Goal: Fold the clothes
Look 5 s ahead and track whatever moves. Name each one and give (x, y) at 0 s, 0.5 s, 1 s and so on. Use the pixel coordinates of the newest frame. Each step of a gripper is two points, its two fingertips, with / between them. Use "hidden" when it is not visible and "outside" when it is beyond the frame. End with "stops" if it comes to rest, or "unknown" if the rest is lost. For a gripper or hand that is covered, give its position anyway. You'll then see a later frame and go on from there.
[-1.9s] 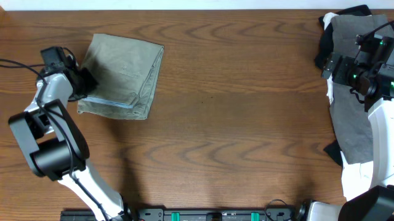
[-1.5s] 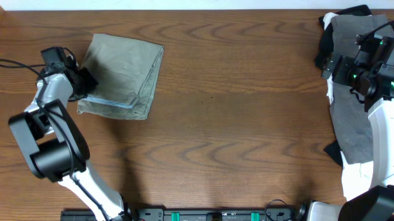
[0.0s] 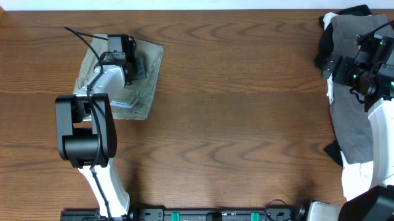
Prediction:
folded khaki shorts: (119, 77) (112, 77) (105, 78) (99, 80) stops
robot's left gripper: (133, 68)/(136, 68) (126, 68)/(129, 68) (108, 69)/(110, 68) (103, 68)/(106, 66) (109, 89)/(112, 88) (116, 97)/(118, 95) (114, 94)/(116, 92) (76, 71)/(78, 68) (71, 85)/(72, 83) (60, 101)/(61, 99) (69, 96)/(70, 95)

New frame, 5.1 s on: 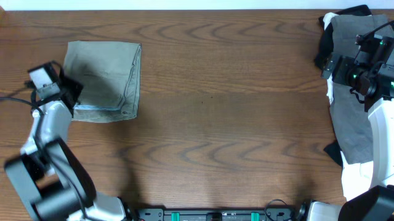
robot's left gripper: (70, 87)/(70, 87) (89, 68)/(100, 57) (88, 77)/(107, 57) stops
robot's right gripper: (324, 61)/(355, 69) (324, 61)/(355, 69) (324, 61)/(355, 69) (324, 61)/(355, 69) (343, 59)/(383, 66) (333, 106)/(388, 101) (307, 121)/(351, 116) (292, 119)/(330, 112) (285, 120)/(319, 115) (280, 125)/(313, 121) (280, 125)/(313, 121)

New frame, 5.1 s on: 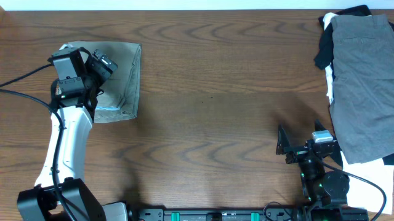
robot's left gripper: (88, 77)/(107, 57) (88, 77)/(107, 57) (87, 75)/(107, 55) (74, 76)/(97, 56) (99, 130)/(120, 114) (104, 133)/(127, 121) (103, 130)/(133, 124) stops

